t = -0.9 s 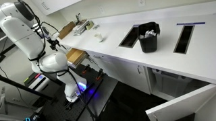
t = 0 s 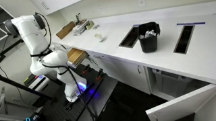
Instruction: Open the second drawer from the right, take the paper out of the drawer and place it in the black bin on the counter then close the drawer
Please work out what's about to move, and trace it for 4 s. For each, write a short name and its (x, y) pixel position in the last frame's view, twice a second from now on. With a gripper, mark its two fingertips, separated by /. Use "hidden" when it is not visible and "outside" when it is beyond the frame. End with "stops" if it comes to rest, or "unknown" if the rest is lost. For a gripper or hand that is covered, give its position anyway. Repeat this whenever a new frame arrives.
white wooden drawer: (76, 56) (76, 56) (76, 56) (76, 56) (78, 54) (80, 51) (82, 49) (83, 48) (84, 47)
gripper: (58, 60)/(58, 60) (60, 63)/(60, 63) (62, 63)/(62, 63) (66, 62)/(66, 62) (67, 60)/(67, 60) (71, 56)/(71, 56) (73, 53)/(73, 53) (75, 52)/(75, 52) (75, 52)/(75, 52)

